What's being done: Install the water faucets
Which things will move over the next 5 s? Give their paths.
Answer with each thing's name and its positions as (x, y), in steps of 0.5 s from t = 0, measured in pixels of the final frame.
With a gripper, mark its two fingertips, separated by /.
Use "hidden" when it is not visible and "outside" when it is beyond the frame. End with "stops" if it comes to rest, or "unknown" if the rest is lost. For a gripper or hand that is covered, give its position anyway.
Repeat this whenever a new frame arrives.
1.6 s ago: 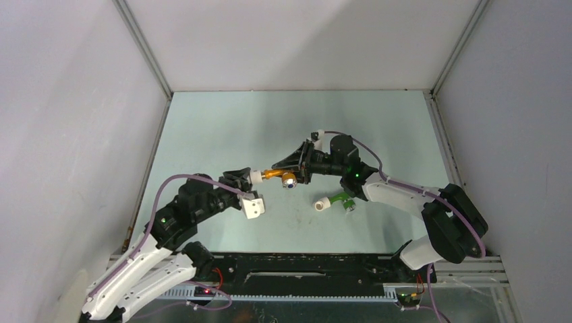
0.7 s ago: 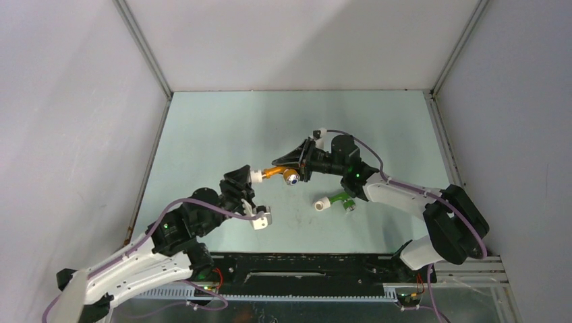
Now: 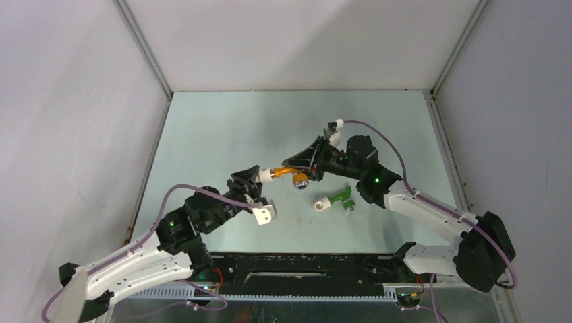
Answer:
orange faucet: (293, 176) (297, 178) (299, 179) (300, 179) (316, 180) (341, 191) (341, 198) (340, 200) (331, 202) (308, 206) (291, 209)
white elbow pipe fitting: (265, 176) (268, 178) (273, 182) (282, 197) hidden (235, 202) (235, 202) (242, 205) (259, 211) (262, 211) (266, 212)
robot's left gripper: (262, 169)/(265, 177) (268, 172)/(271, 180) (269, 173)/(272, 181) (268, 168)/(275, 186) (267, 164)/(279, 189) (238, 163)/(261, 169) (220, 191)/(243, 186) (236, 200)/(255, 196) (251, 210)/(268, 204) (256, 208)/(269, 200) (260, 208)/(267, 203)
robot's right gripper: (283, 163)/(284, 167) (288, 166)/(290, 169) (289, 167)/(291, 169) (290, 167)/(291, 169) (305, 168)/(308, 169) (331, 179)/(334, 180) (330, 186)/(333, 187) (329, 188)/(332, 189) (320, 191)/(323, 192) (295, 198)/(298, 200) (282, 203)/(284, 204)

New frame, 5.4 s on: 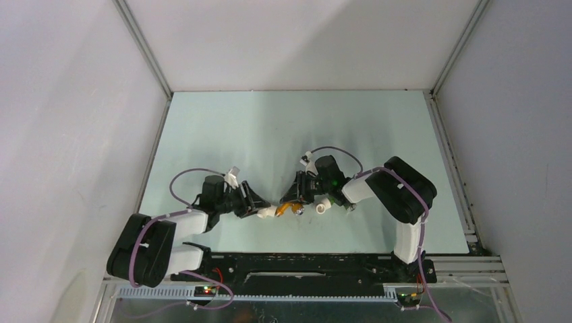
orange faucet: (291, 208) (291, 207) (291, 207) (292, 206) (296, 203) (303, 197) (310, 191) (311, 190) (310, 192) stops
white elbow pipe fitting: (266, 212) (268, 217) (269, 218) (269, 217) (272, 212) (276, 206) (280, 199) stops
robot's left gripper: (263, 209)/(270, 204) (267, 215)/(273, 211) (267, 216)/(278, 214) (267, 217)/(271, 216) (264, 201)/(268, 201) (271, 192)/(274, 197) (280, 195)/(280, 202) stops
robot's right gripper: (281, 201)/(283, 202) (281, 200)/(284, 201) (282, 199)/(285, 200) (282, 199)/(285, 200) (288, 188)/(291, 188) (308, 172)/(310, 170) (299, 180)/(301, 176) (295, 182)/(297, 178) (295, 184)/(296, 179) (295, 186)/(297, 182) (297, 191)/(299, 187)

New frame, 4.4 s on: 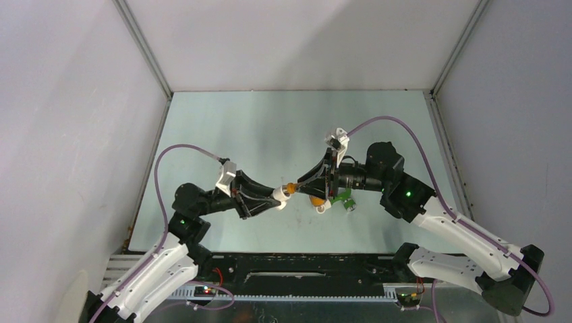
robot's right gripper: (295, 186)/(297, 181) (297, 191)/(299, 187) (295, 193)/(297, 189) (294, 194)/(296, 190) (291, 190)/(293, 189) (293, 188)/(296, 187) (293, 191)/(296, 186) (291, 195)/(293, 190) stops

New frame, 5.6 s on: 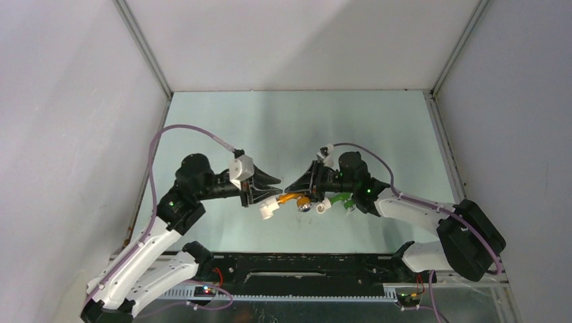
orange faucet: (297, 200) (312, 191) (317, 183) (318, 179) (318, 179) (316, 179) (313, 179) (311, 180) (314, 183) (316, 184) (314, 179)
white elbow pipe fitting: (269, 208) (282, 196) (286, 188) (288, 183) (288, 183) (286, 182) (284, 179) (282, 178) (285, 180) (286, 181) (283, 177)
robot's left gripper: (282, 182)/(283, 189) (261, 154)/(278, 171) (270, 163)/(279, 172) (287, 178)/(293, 186) (291, 184)/(294, 187) (287, 180)/(290, 187) (283, 174)/(286, 185) (281, 172)/(284, 183) (286, 176)/(289, 186) (287, 177)/(291, 188) (286, 171)/(289, 181)
robot's right gripper: (286, 190)/(288, 193) (300, 179)/(302, 180) (307, 169)/(308, 169) (306, 166)/(306, 167) (306, 166)/(307, 168) (303, 168)/(304, 171) (300, 169)/(301, 172) (299, 167)/(299, 170) (301, 172)/(302, 172) (303, 174)/(304, 174) (300, 168)/(301, 169)

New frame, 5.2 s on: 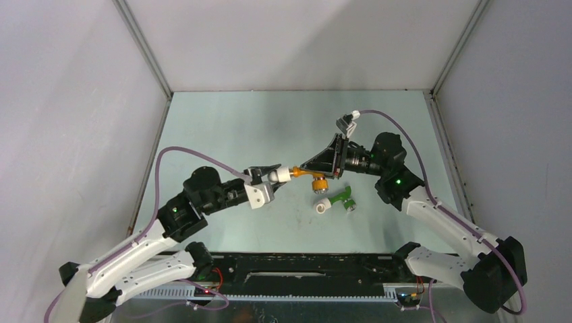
orange faucet: (313, 177) (312, 178) (313, 179) (314, 181) (321, 193) (328, 203) (325, 200) (322, 198) (321, 196) (328, 193) (327, 189)
white elbow pipe fitting: (282, 175) (281, 172) (282, 174) (284, 176) (289, 187) (294, 197) (293, 194) (292, 194) (292, 193) (296, 187) (295, 184)
robot's left gripper: (285, 169)/(288, 180) (284, 165)/(286, 176) (285, 167)/(286, 176) (285, 167)/(287, 177) (295, 184)/(295, 196) (301, 193)/(300, 205) (299, 191)/(299, 202) (294, 193)/(295, 203) (295, 190)/(296, 201) (301, 185)/(302, 195) (301, 183)/(302, 193)
robot's right gripper: (300, 167)/(300, 168) (299, 168)/(299, 170) (300, 170)/(299, 172) (301, 172)/(300, 173) (308, 188)/(308, 185) (312, 197)/(314, 192) (308, 193)/(309, 189) (301, 190)/(303, 189) (304, 188)/(306, 185) (309, 185)/(312, 180) (310, 179)/(312, 175)

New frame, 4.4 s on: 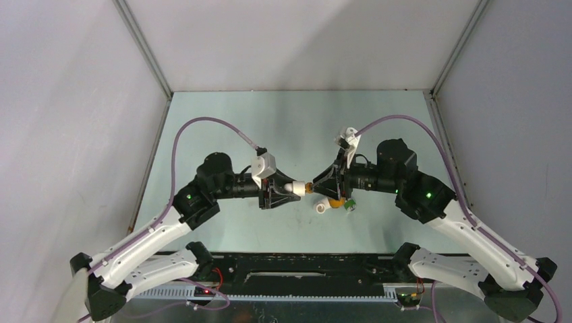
orange faucet: (328, 194) (328, 190) (327, 186) (325, 185) (323, 186) (322, 188) (312, 193) (300, 199) (302, 208) (307, 219) (319, 221)
white elbow pipe fitting: (296, 188) (295, 185) (294, 181) (292, 179) (292, 181) (292, 184) (281, 188) (267, 191) (264, 193) stops
robot's left gripper: (300, 186)/(301, 196) (301, 185)/(303, 195) (300, 178)/(301, 188) (299, 176)/(300, 186) (298, 175)/(300, 186) (296, 181)/(297, 192) (283, 184)/(286, 194) (265, 189)/(270, 197) stops
robot's right gripper: (309, 186)/(311, 181) (310, 181)/(312, 178) (309, 174)/(310, 170) (308, 175)/(309, 171) (304, 170)/(305, 169) (304, 177)/(306, 176) (309, 183)/(312, 181) (290, 192)/(294, 189) (292, 201)/(297, 197) (293, 205)/(302, 197) (295, 209)/(310, 199)

